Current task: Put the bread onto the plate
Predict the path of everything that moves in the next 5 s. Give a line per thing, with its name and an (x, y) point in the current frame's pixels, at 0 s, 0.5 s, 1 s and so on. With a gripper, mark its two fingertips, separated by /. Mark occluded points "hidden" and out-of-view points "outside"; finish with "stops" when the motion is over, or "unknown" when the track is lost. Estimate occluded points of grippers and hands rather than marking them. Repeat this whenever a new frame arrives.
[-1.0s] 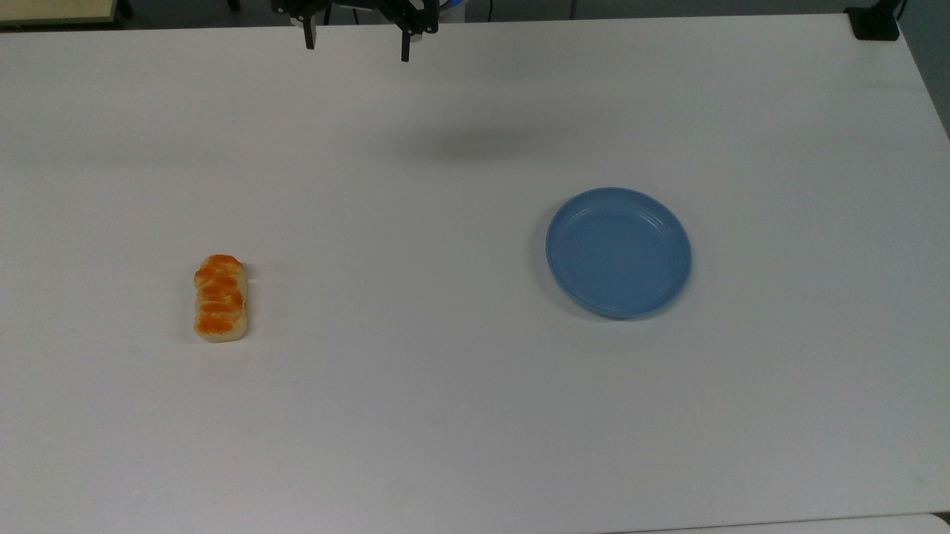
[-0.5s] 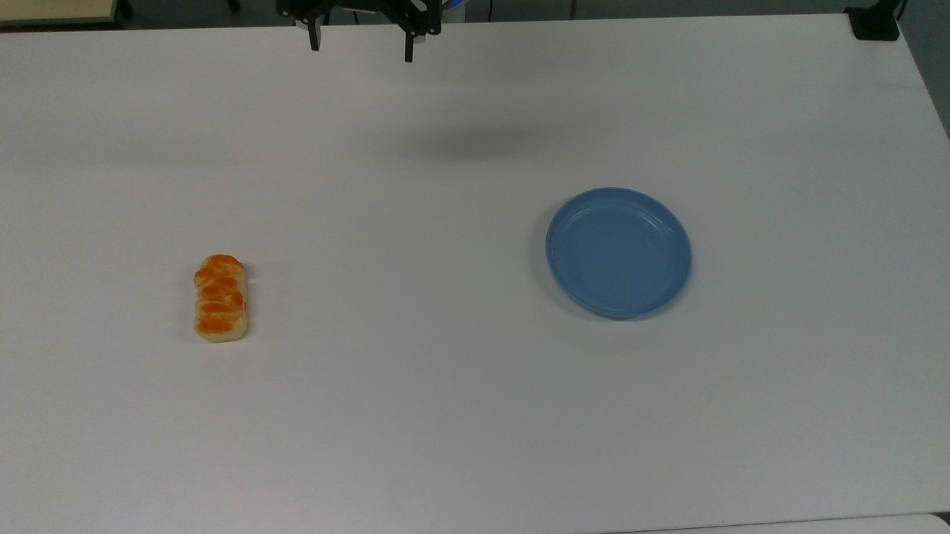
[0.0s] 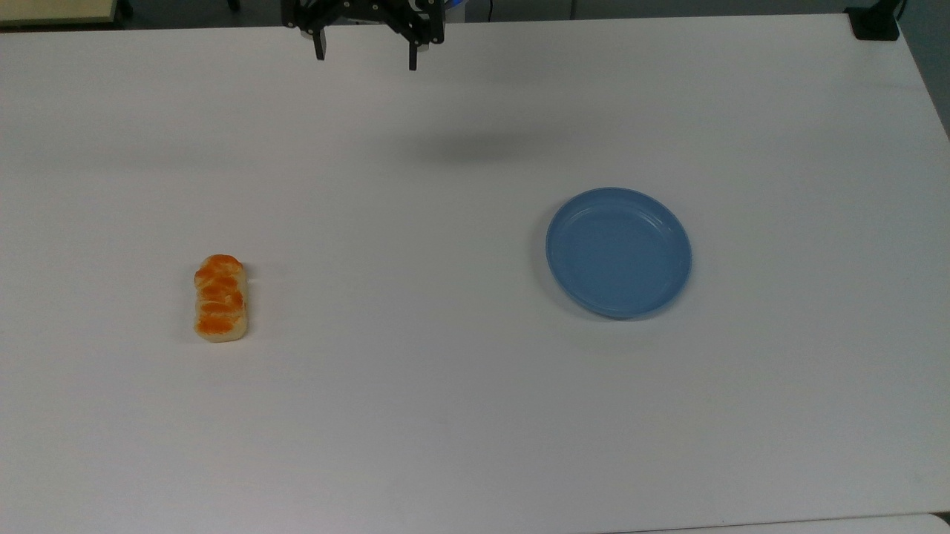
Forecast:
golden bread loaf: (221, 298) (221, 298) (221, 298) (221, 298) (221, 298) (231, 302) (316, 306) (506, 278) (590, 260) (618, 248) (620, 245)
gripper: (325, 54)/(408, 63) (274, 137)/(354, 147) (217, 226)/(290, 234) (177, 264)/(248, 271) (189, 293)/(256, 299) (211, 304)/(243, 308) (288, 313)/(319, 316) (498, 286)/(527, 286) (574, 267)/(603, 266) (609, 251)/(646, 248) (584, 242)/(648, 240)

